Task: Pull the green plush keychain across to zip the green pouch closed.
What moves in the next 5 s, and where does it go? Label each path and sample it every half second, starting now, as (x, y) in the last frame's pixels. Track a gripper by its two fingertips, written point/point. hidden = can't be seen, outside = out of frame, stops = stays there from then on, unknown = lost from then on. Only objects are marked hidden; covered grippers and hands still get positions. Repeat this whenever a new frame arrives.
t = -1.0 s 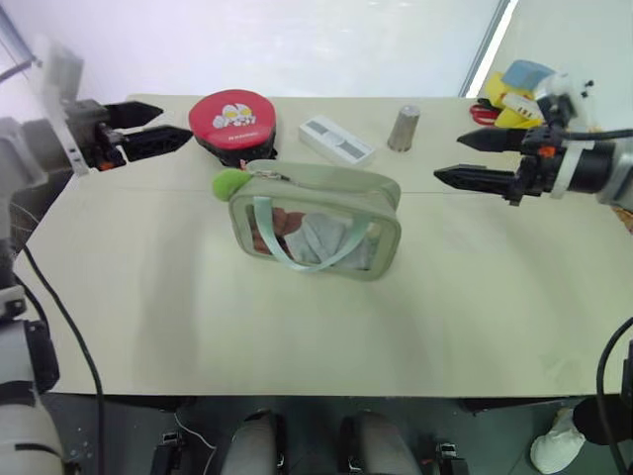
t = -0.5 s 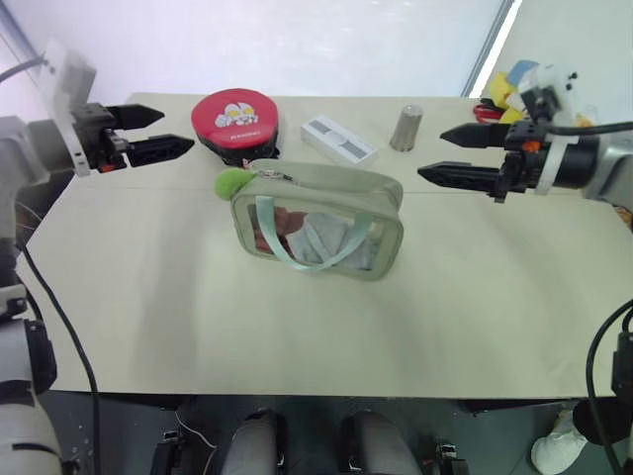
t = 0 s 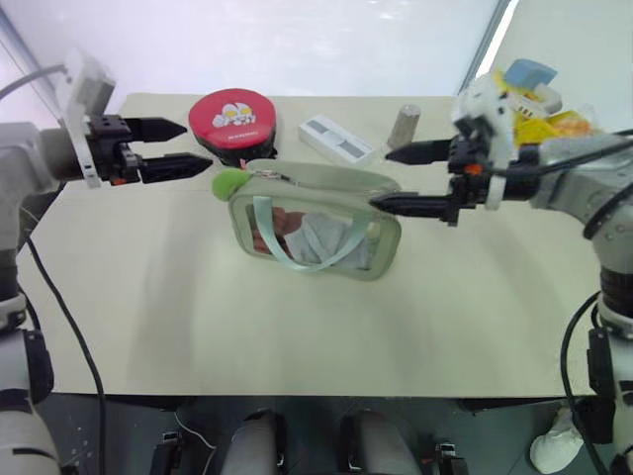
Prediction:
green pouch with clear window: (315, 219) (316, 220) (319, 214) (322, 209) (328, 208) (330, 208) (328, 208) (325, 207) stops
green plush keychain: (231, 183) (232, 186) (236, 184) (240, 182) (247, 179) (249, 177) (249, 171) (260, 146) (275, 152) (291, 158) (295, 161)
left gripper: (188, 130)/(214, 162) (186, 138)/(213, 170) (187, 140)/(215, 173) (188, 142)/(217, 175) (191, 147)/(218, 178) (221, 164)/(242, 192) (238, 175)/(251, 191) (250, 152)/(257, 161) (246, 156)/(258, 178) (241, 160)/(260, 195) (249, 169)/(266, 199)
right gripper: (384, 156)/(368, 202) (354, 202)/(350, 224) (359, 201)/(354, 218) (363, 200)/(357, 212) (381, 195)/(375, 221) (391, 191)/(381, 219) (389, 196)/(380, 206) (385, 194)/(377, 205) (382, 195)/(373, 206) (378, 197)/(370, 208) (361, 188)/(352, 205)

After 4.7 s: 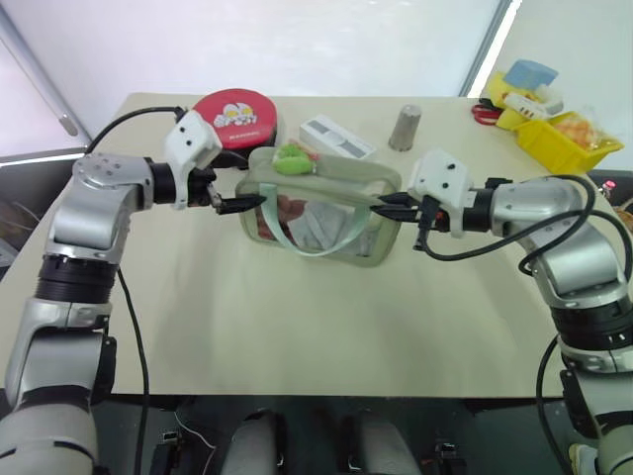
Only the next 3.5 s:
green pouch with clear window: (319, 206) (323, 207) (326, 207) (328, 208) (329, 208) (334, 206) stops
green plush keychain: (294, 159) (296, 163) (299, 166) (304, 164) (313, 152) (407, 139) (463, 135) hidden
left gripper: (247, 162)/(267, 199) (250, 174)/(265, 200) (252, 185)/(263, 200) (253, 192)/(263, 201) (254, 192)/(264, 202) (260, 193)/(269, 202) (265, 195)/(273, 203) (265, 198)/(273, 206)
right gripper: (378, 197)/(369, 208) (350, 182)/(340, 204) (322, 168)/(312, 199) (307, 158)/(298, 187) (313, 153)/(305, 162) (405, 144)/(398, 151) (438, 177)/(433, 184) (417, 218)/(411, 228)

